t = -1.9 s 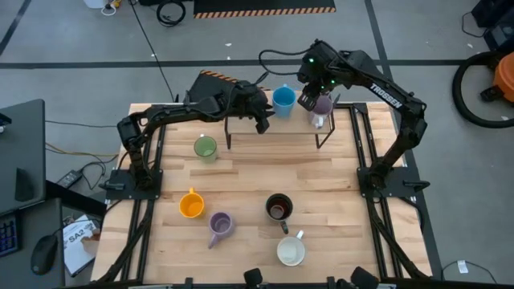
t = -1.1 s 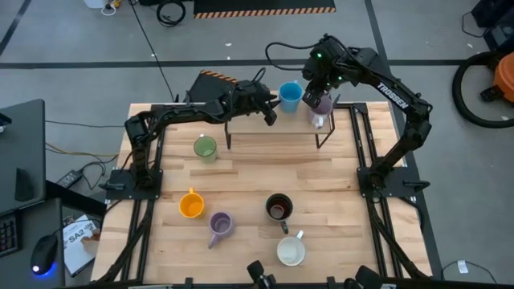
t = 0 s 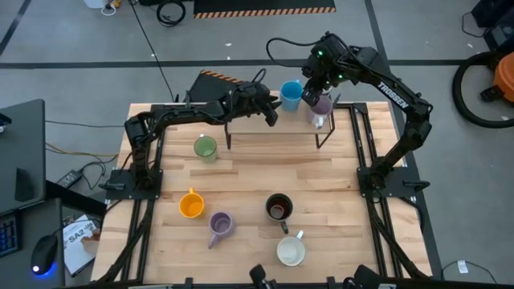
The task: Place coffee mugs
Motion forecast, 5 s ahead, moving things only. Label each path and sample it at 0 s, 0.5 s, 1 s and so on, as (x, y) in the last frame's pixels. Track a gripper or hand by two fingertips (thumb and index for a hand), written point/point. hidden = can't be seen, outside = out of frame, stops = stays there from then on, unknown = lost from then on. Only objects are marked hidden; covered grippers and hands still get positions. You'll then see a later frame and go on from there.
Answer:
robot's left gripper: (279, 99)/(282, 103) (281, 95)/(284, 99) (281, 95)/(285, 98) (281, 93)/(284, 97) (278, 88)/(282, 92) (280, 87)/(283, 91) (280, 87)/(284, 91) (271, 85)/(275, 90) (231, 104)/(234, 109) (209, 144)/(210, 150) (210, 152)/(211, 157)

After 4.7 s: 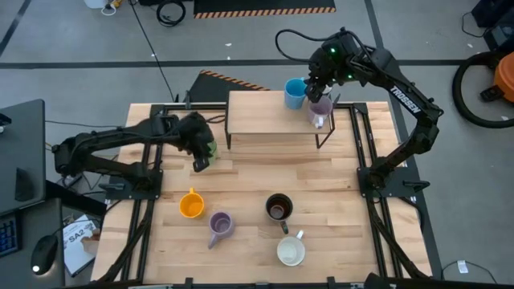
green mug: (206, 149) hidden hidden hidden (207, 106) (225, 87) (249, 86) (267, 86) (264, 89) (262, 92) (262, 93)
robot's left gripper: (211, 151)/(213, 156) (210, 151)/(211, 157) (212, 156)/(213, 161) (211, 160)/(211, 161) (206, 128)/(206, 130) (226, 101)/(226, 102) (250, 96)/(250, 98) (268, 100)/(268, 101) (270, 102)/(270, 103) (260, 101)/(260, 103) (260, 102)/(260, 104)

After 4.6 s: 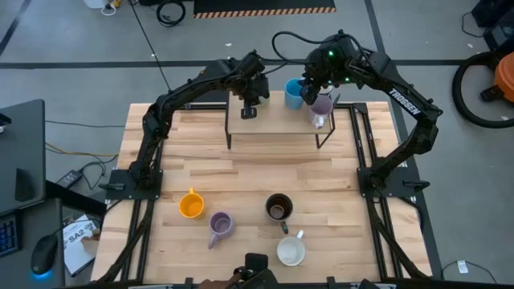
green mug: (261, 92) (262, 93) (264, 93) (264, 93) (264, 93) (266, 93) (270, 93) (273, 92) stops
hand on the left: (237, 285)/(240, 275) (239, 285)/(243, 273) (241, 284)/(245, 272) outside outside (223, 282)/(226, 271) (230, 283)/(233, 272) (234, 277)/(238, 265) (234, 266)/(239, 250) (232, 267)/(238, 252) (225, 270)/(230, 254)
robot's left gripper: (260, 101)/(260, 103) (260, 101)/(260, 104) (267, 96)/(267, 102) (264, 87)/(264, 94) (240, 74)/(242, 79) (250, 99)/(251, 103) (259, 103)/(260, 108) (258, 100)/(258, 104) (261, 85)/(262, 90) (264, 84)/(265, 89) (257, 78)/(258, 83)

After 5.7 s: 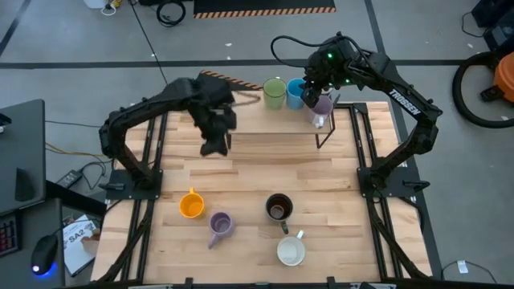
yellow mug: (192, 205) (192, 205) (192, 205) (192, 205) (192, 205) (195, 198) (206, 170) (230, 140) (236, 108) (239, 95) (243, 90)
robot's left gripper: (226, 153)/(226, 155) (209, 195)/(208, 199) (193, 212)/(193, 217) (195, 212)/(197, 220) (197, 213)/(199, 220) (197, 214)/(198, 216) (203, 184)/(203, 186) (227, 153)/(227, 155) (233, 118)/(233, 120) (237, 104)/(237, 105) (244, 97)/(244, 98)

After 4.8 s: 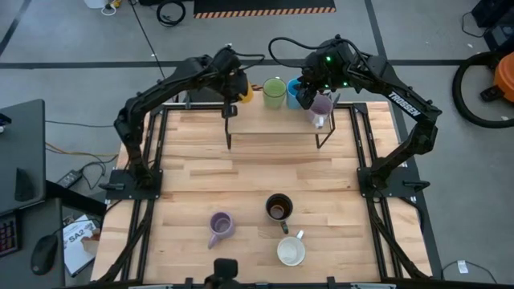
robot's left gripper: (241, 97)/(241, 99) (247, 101)/(247, 102) (248, 100)/(248, 102) (249, 100)/(249, 101) (250, 97)/(250, 102) (252, 94)/(252, 99) (254, 93)/(254, 97) (249, 99)/(249, 104) (232, 163)/(230, 167) (239, 166)/(238, 169) (236, 182)/(236, 185)
robot's right gripper: (293, 87)/(297, 80) (292, 88)/(297, 81) (292, 88)/(296, 81) (292, 88)/(296, 81) (292, 87)/(296, 80) (292, 87)/(296, 80) (292, 87)/(296, 81) (290, 94)/(293, 87) (285, 111)/(286, 103) (283, 127)/(285, 119) (288, 140)/(291, 132)

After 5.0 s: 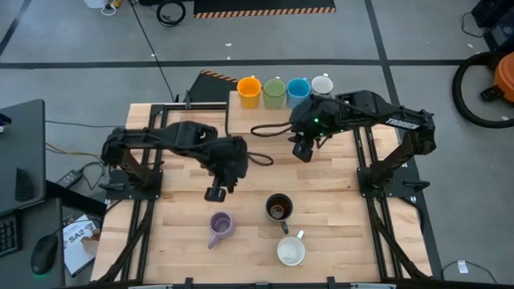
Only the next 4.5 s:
purple mug: (222, 226) (222, 226) (222, 226) (222, 226) (222, 226) (222, 226) (222, 226) (225, 224) (228, 217) (235, 201)
robot's left gripper: (236, 182)/(236, 185) (235, 200)/(235, 203) (225, 225)/(227, 227) (210, 242)/(211, 243) (210, 244)/(211, 244) (208, 238)/(218, 242) (210, 241)/(217, 244) (213, 240)/(216, 242) (220, 220)/(223, 222) (225, 205)/(228, 207)
robot's right gripper: (288, 140)/(291, 132) (304, 144)/(307, 136) (312, 162)/(313, 152) (310, 169)/(310, 159) stops

